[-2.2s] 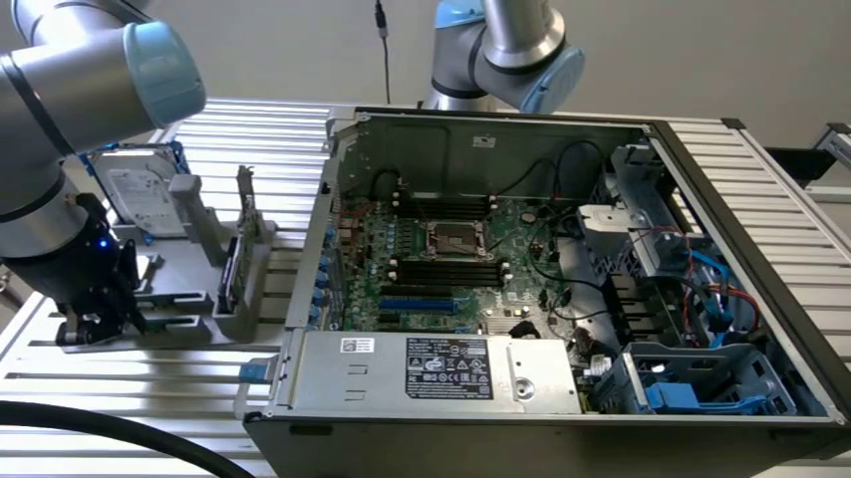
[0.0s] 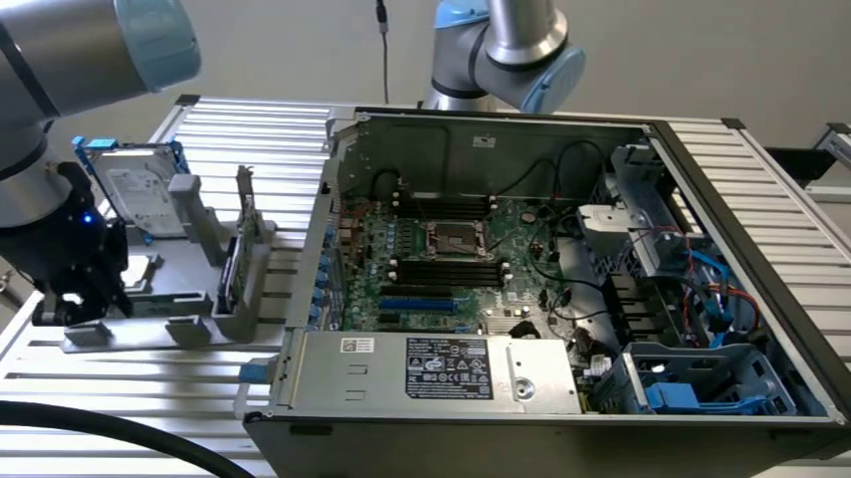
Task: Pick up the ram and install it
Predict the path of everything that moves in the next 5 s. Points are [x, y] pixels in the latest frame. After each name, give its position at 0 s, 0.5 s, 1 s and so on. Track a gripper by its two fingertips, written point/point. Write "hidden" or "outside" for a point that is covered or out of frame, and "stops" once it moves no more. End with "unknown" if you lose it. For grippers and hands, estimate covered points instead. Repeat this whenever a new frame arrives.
green RAM stick: [120, 311] [112, 300] [110, 287] [112, 272] [117, 256] [128, 240] [139, 223] [151, 206] [172, 194] [195, 186] [222, 183]
gripper: [122, 313]/[121, 316] [114, 301]/[113, 304] [110, 288]/[108, 291] [112, 273]/[110, 276] [118, 258]/[116, 261] [127, 242]/[125, 245] [139, 225]/[137, 228] [156, 206]/[154, 210] [176, 193]/[174, 196] [200, 184]/[199, 187] [227, 180]/[226, 184]

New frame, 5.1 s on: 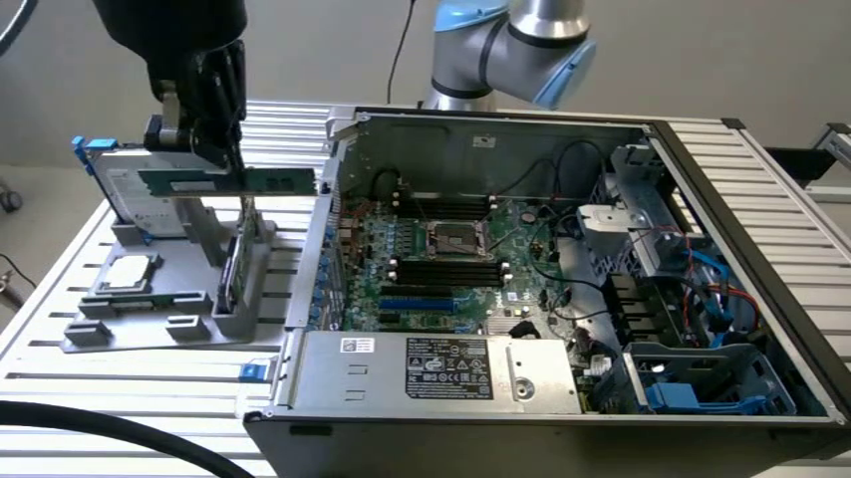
green RAM stick: [227, 182] [257, 183] [287, 183] [315, 182] [343, 179] [367, 180] [389, 181] [406, 181] [423, 182] [437, 185] [450, 187]
gripper: [232, 180]/[231, 184] [261, 180]/[260, 184] [289, 181]/[289, 184] [318, 180]/[318, 183] [347, 177]/[346, 181] [373, 176]/[373, 180] [388, 179]/[388, 183] [405, 181]/[405, 185] [425, 178]/[425, 181] [444, 177]/[444, 180] [458, 181]/[459, 184]

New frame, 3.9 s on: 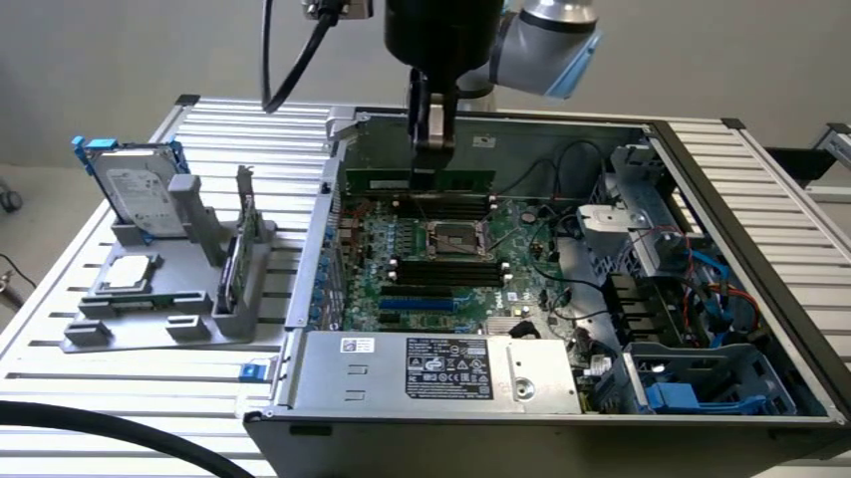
green RAM stick: [420, 182] [434, 184] [448, 187] [461, 189] [465, 193] [466, 197] [467, 201] [466, 204] [465, 205] [460, 209] [458, 214]
gripper: [421, 179]/[421, 182] [440, 177]/[441, 180] [456, 180]/[457, 183] [463, 186]/[464, 189] [466, 192]/[466, 195] [466, 195]/[466, 198] [465, 200]/[465, 203] [464, 202]/[464, 205] [465, 202]/[465, 205] [461, 207]/[461, 209] [458, 211]/[458, 214]

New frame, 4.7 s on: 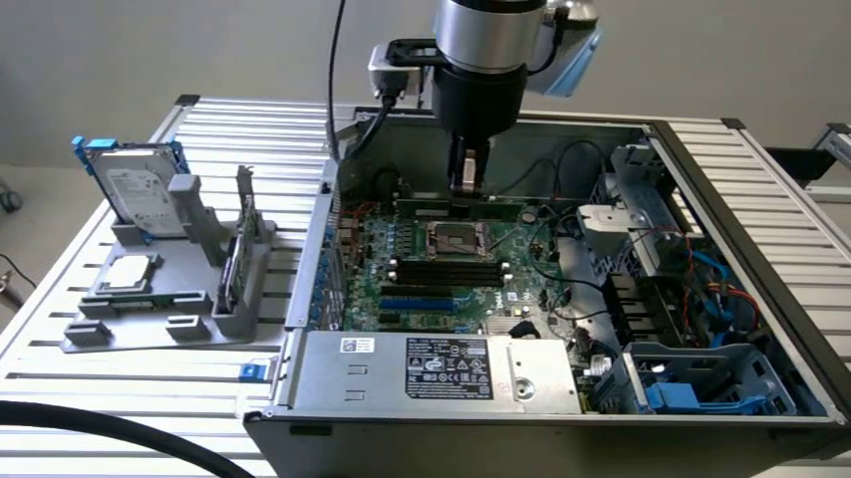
green RAM stick: [459, 211] [458, 217] [458, 222] [457, 227] [456, 233] [456, 238] [456, 244] [458, 249] [457, 253] [456, 256] [454, 261]
gripper: [458, 209]/[458, 211] [458, 213]/[458, 216] [458, 219]/[458, 221] [457, 224]/[457, 227] [456, 230]/[456, 233] [455, 235]/[455, 238] [456, 241]/[456, 243] [458, 245]/[458, 248] [458, 249]/[458, 251] [456, 253]/[456, 255] [455, 257]/[455, 260]

